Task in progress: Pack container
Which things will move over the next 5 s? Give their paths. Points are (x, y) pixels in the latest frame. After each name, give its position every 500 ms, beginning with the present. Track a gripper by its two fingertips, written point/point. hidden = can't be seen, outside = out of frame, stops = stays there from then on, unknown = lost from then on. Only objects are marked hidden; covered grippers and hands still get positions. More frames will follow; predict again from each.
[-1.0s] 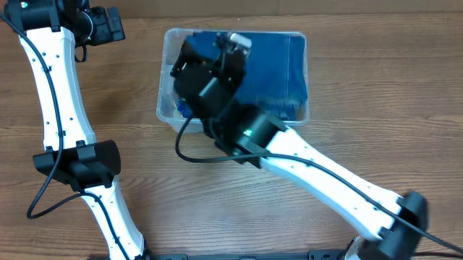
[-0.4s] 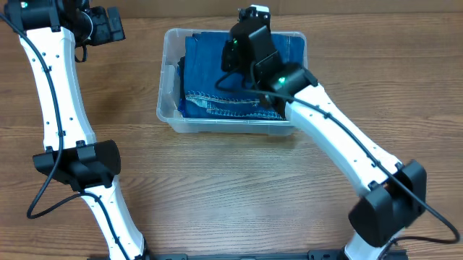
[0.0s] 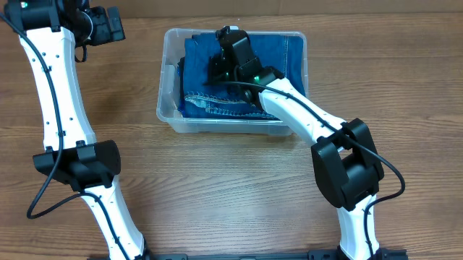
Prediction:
robot's left gripper: (84, 41)/(122, 31) (84, 41)/(122, 31) (84, 41)/(122, 31) (84, 41)/(122, 31) (84, 41)/(122, 31) (84, 41)/(122, 31) (84, 41)/(122, 31) (84, 41)/(122, 31) (84, 41)/(122, 31) (84, 43)/(122, 32) outside
robot's right gripper: (212, 61)/(212, 61) (213, 67)/(213, 67) (264, 47)/(264, 47) (263, 46)/(277, 47) (300, 46)/(345, 51) (383, 43)/(442, 47) (339, 132)/(383, 128) (329, 147)/(369, 143) stops

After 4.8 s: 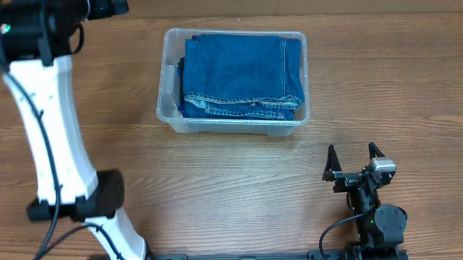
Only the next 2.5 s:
robot's left gripper: outside (66, 24)/(117, 18) (119, 129)/(158, 130) (132, 151)/(171, 157) (127, 151)/(167, 156) (127, 151)/(167, 156)

